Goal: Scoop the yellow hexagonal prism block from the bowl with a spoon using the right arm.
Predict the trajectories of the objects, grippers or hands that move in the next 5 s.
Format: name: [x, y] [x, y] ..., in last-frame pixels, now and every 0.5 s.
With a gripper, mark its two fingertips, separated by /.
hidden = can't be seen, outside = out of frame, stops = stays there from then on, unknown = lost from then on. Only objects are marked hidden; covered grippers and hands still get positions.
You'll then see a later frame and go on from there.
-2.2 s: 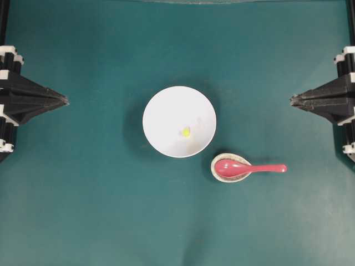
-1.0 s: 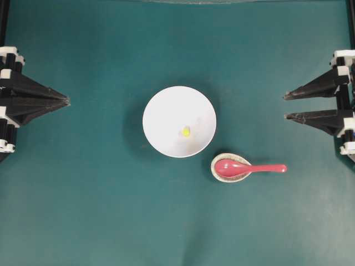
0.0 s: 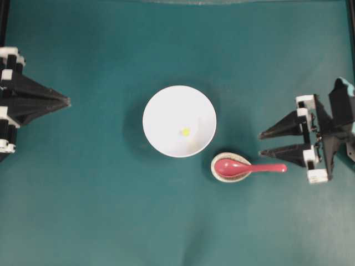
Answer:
red spoon: [247, 168] [247, 168] [247, 168] [247, 168] [247, 168] [247, 168] [247, 168] [247, 168] [246, 168] [244, 161] [237, 137]
robot's right gripper: [267, 160]/[263, 130] [261, 178]/[259, 149] [261, 183]/[260, 155] [263, 185]/[261, 157] [262, 183]/[261, 155] [261, 181]/[260, 154] [261, 179]/[261, 156] [261, 179]/[261, 156] [261, 177]/[260, 158] [265, 177]/[263, 157] [261, 141]/[261, 121]

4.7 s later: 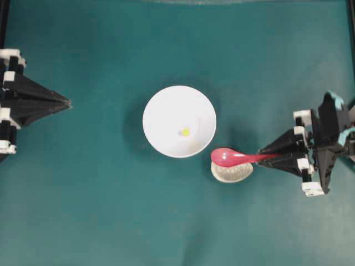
red spoon: [243, 158] [234, 127] [224, 110] [213, 116] [210, 123] [205, 127] [203, 129] [205, 130] [196, 127] [181, 120] [175, 117]
yellow hexagonal block: [186, 132] [186, 132] [186, 132] [186, 132] [186, 132] [186, 132] [186, 132] [186, 132] [179, 126] [167, 116] [158, 122]
robot's right gripper: [263, 167]/[262, 148] [260, 129]/[260, 110] [246, 117]/[247, 98] [229, 118]/[232, 101] [225, 122]/[229, 105] [221, 129]/[225, 112] [216, 129]/[220, 112] [220, 131]/[224, 114] [215, 131]/[219, 114] [196, 122]/[200, 105] [186, 115]/[190, 99]

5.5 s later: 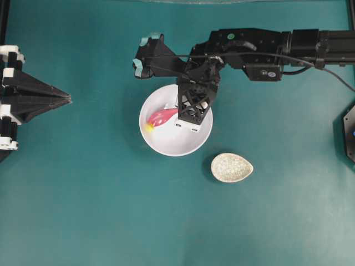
red spoon: [168, 115] [171, 110] [197, 124] [225, 151] [242, 169] [243, 168] [244, 168] [246, 168] stops
yellow hexagonal block: [149, 127] [180, 122] stops
robot's right gripper: [184, 114]/[187, 103] [187, 111]/[191, 100] [219, 118]/[221, 105] [252, 161]/[255, 148] [265, 175]/[267, 163] [264, 177]/[268, 160] [260, 177]/[265, 145] [251, 185]/[246, 149] [257, 184]/[247, 149] [259, 172]/[254, 137] [264, 179]/[261, 144]

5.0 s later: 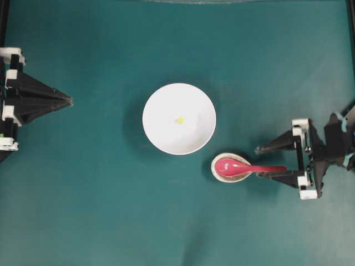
red spoon: [247, 168] [247, 168] [247, 168] [247, 168] [247, 168] [247, 168] [247, 168] [248, 168] [246, 156] [234, 134] [222, 120]
robot's left gripper: [70, 96]/[69, 106] [70, 93]/[70, 102] [70, 93]/[70, 102] [70, 93]/[70, 102] [70, 93]/[70, 102] [70, 93]/[70, 102] [70, 93]/[70, 102] [70, 93]/[70, 102] [70, 92]/[70, 102] [69, 91]/[68, 101] [67, 89]/[66, 99]
robot's right gripper: [264, 179]/[261, 145] [258, 184]/[256, 150] [257, 182]/[256, 149] [260, 184]/[258, 153] [261, 180]/[259, 151] [262, 182]/[260, 153] [262, 180]/[260, 156] [261, 178]/[260, 158] [262, 169]/[261, 148] [249, 145]/[248, 122] [241, 120]/[241, 100]

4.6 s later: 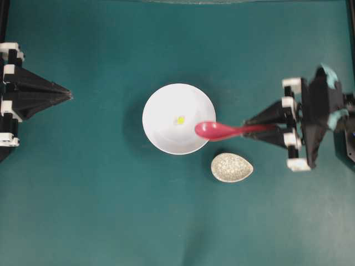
red spoon: [232, 131] [220, 118] [204, 118] [204, 118] [198, 118] [191, 118] [186, 116] [179, 112] [175, 111] [173, 110] [175, 107]
yellow hexagonal block: [180, 120] [180, 120] [180, 120] [180, 120] [177, 119] [171, 118] [165, 115] [159, 112] [155, 110] [155, 110] [155, 106]
robot's right gripper: [248, 140]/[247, 118] [238, 121]/[238, 101] [218, 121]/[218, 102] [217, 119]/[218, 100] [206, 120]/[207, 102] [199, 119]/[200, 101] [194, 118]/[195, 99] [188, 114]/[189, 95] [184, 115]/[185, 96] [182, 114]/[183, 95] [185, 111]/[187, 92]

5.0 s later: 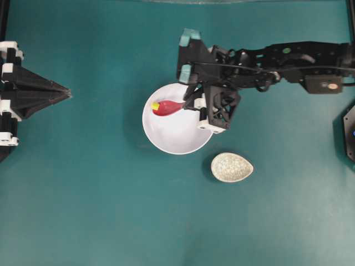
red spoon: [175, 107] [177, 102] [184, 97] [196, 89] [201, 86] [206, 90] [212, 96] [205, 89] stops
yellow hexagonal block: [155, 106] [155, 101] [163, 96] [171, 87] [175, 84] [180, 90] [187, 96] [179, 89] stops
robot's left gripper: [66, 89]/[66, 99] [66, 89]/[66, 99] [65, 88]/[65, 98] [59, 86]/[58, 96] [59, 86]/[59, 96] [59, 86]/[59, 96] [59, 86]/[59, 96] [59, 86]/[59, 96] [60, 87]/[60, 97] stops
robot's right gripper: [185, 111]/[186, 92] [186, 111]/[188, 90] [198, 107]/[200, 85] [213, 100]/[215, 77] [218, 98]/[220, 74] [221, 103]/[222, 79] [225, 107]/[225, 83] [219, 101]/[220, 77] stops

